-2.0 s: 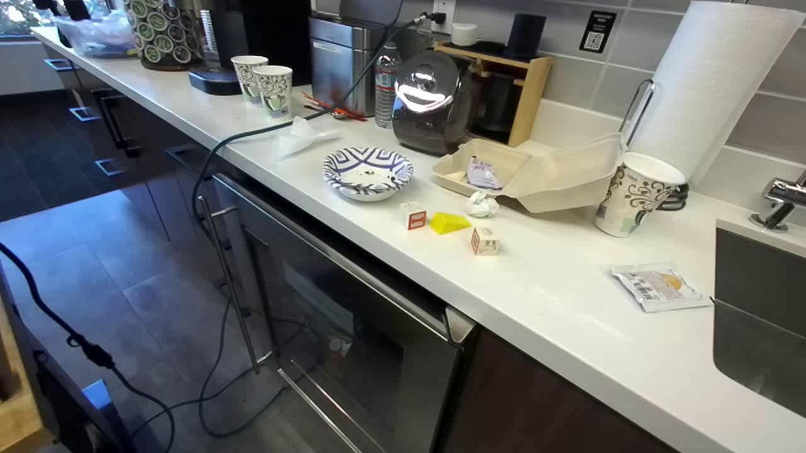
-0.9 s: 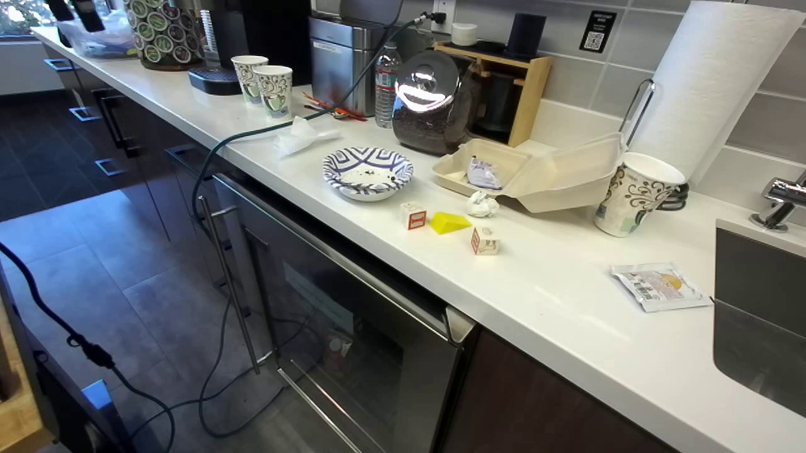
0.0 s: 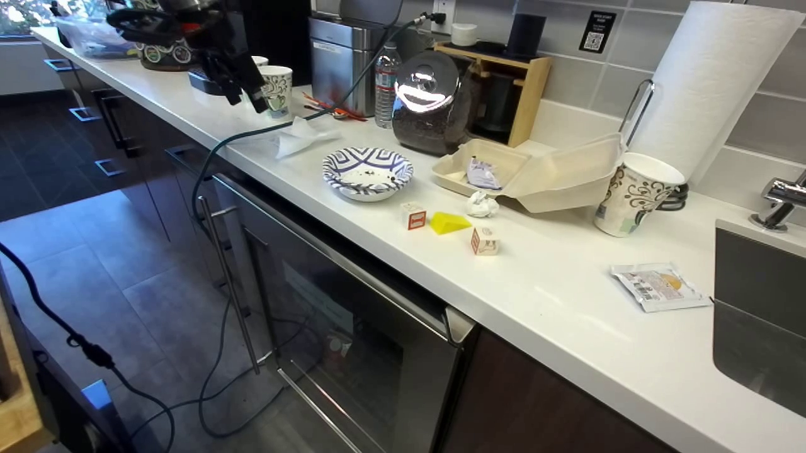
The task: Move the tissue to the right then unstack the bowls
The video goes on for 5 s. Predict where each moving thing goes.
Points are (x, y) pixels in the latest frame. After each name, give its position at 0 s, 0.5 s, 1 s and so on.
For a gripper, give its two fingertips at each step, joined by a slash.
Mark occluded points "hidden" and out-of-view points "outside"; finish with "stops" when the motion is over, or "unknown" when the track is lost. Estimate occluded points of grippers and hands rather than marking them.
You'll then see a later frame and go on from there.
white tissue: (304, 136) (304, 136) (304, 136) (302, 137) (301, 136) (314, 143) (314, 150) (302, 149) (306, 120) (285, 84) (311, 87)
gripper: (263, 112)/(238, 105) (271, 115)/(246, 107) (302, 130)/(278, 121) (310, 149)/(289, 141) (312, 148)/(304, 145) (326, 155)/(325, 155) (332, 167)/(332, 167) (316, 171)/(316, 171) (307, 135)/(307, 134) (279, 96)/(279, 94) (307, 96)/(306, 95)

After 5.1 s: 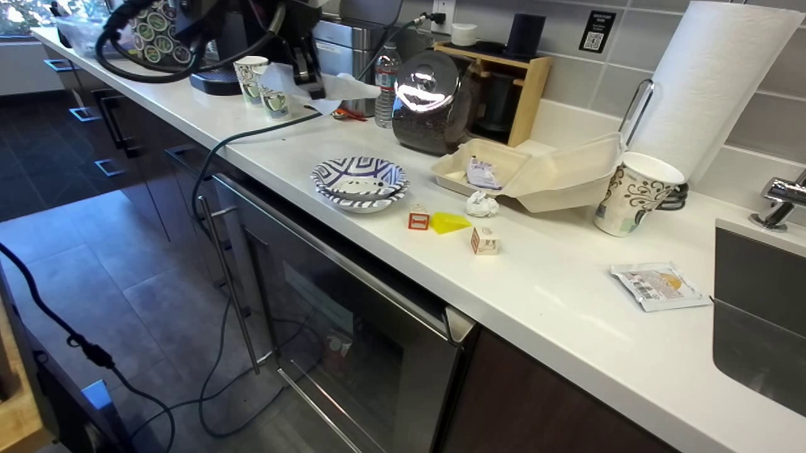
white tissue: (315, 88) (423, 151) (500, 203) (508, 219) stops
crumpled paper ball: (482, 205) (487, 208) (506, 216) hidden (515, 214) stops
gripper: (319, 100)/(319, 98) (417, 164)/(418, 163) (500, 218)/(504, 207) (516, 199)/(529, 162) (484, 201)/(482, 157) (357, 164)/(353, 125) (311, 169)/(316, 137) (312, 187)/(324, 149) (325, 193)/(341, 153) (341, 198)/(353, 168) (353, 190)/(355, 184)

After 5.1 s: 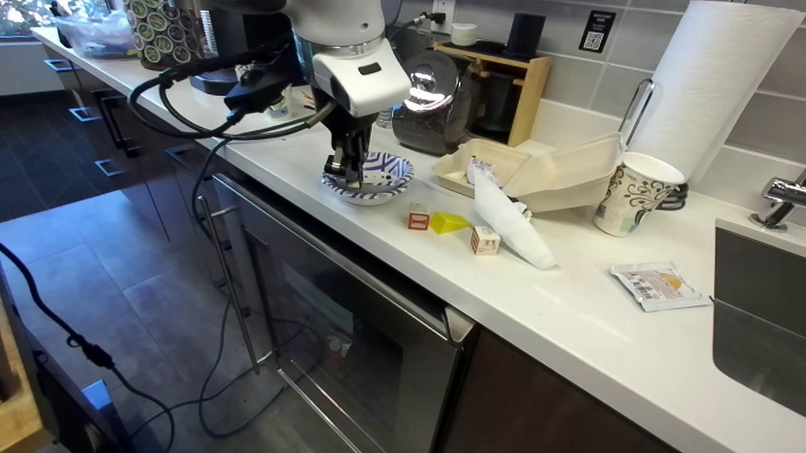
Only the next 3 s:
nearly empty patterned paper bowl: (368, 175) (381, 170) (389, 133) (347, 85) (302, 77) (302, 107) (319, 131)
patterned paper bowl with dark food: (368, 181) (378, 184) stops
gripper: (354, 189)/(355, 186) (370, 176)/(370, 174) (383, 126)/(383, 125) (345, 77)/(345, 75) (299, 67)/(299, 66) (303, 105)/(303, 103) (328, 137)/(328, 128)

